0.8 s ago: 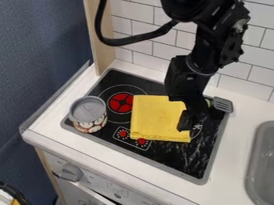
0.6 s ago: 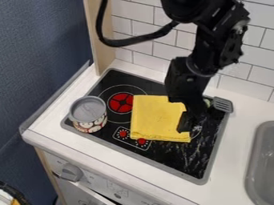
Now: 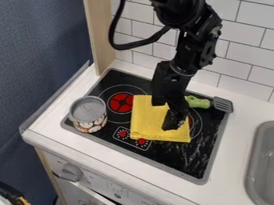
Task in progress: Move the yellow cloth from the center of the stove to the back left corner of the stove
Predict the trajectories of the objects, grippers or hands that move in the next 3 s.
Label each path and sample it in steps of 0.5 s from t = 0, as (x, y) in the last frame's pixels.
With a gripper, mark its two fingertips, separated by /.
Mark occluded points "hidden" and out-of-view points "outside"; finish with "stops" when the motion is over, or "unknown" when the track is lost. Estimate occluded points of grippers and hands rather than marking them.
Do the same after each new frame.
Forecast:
yellow cloth: (160, 119) (160, 119) (159, 115) (151, 103) (137, 90) (124, 80) (124, 81)
black robot gripper: (156, 104)/(166, 129) (149, 108)/(160, 128) (146, 105)/(159, 123) (137, 94)/(151, 110) (122, 82)/(136, 95) (108, 73)/(124, 85) (107, 74)/(122, 86)

